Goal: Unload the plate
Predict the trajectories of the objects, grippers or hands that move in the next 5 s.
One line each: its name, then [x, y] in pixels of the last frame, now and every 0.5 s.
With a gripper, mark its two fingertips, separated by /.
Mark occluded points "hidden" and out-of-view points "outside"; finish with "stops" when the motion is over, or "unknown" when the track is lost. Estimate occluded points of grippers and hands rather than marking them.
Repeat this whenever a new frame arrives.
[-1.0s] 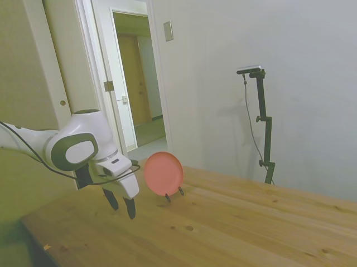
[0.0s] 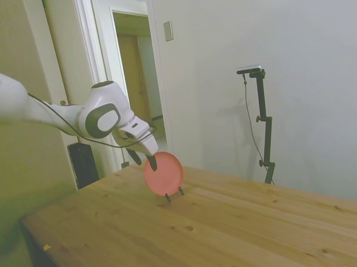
pink plate: [163, 174] [163, 174] [163, 174] [163, 174] [163, 174] [164, 174] [159, 170] [150, 163] [142, 157] [126, 177] [127, 207]
gripper: [155, 169]/[141, 164] [161, 158]/[146, 150] [160, 161]/[146, 151] [158, 161]/[144, 151] [158, 161]/[145, 152] [157, 161]/[149, 155] [154, 159]/[153, 159] [153, 153]/[153, 153] [133, 140]/[133, 140] [112, 161]/[112, 161] [113, 194]/[113, 194]

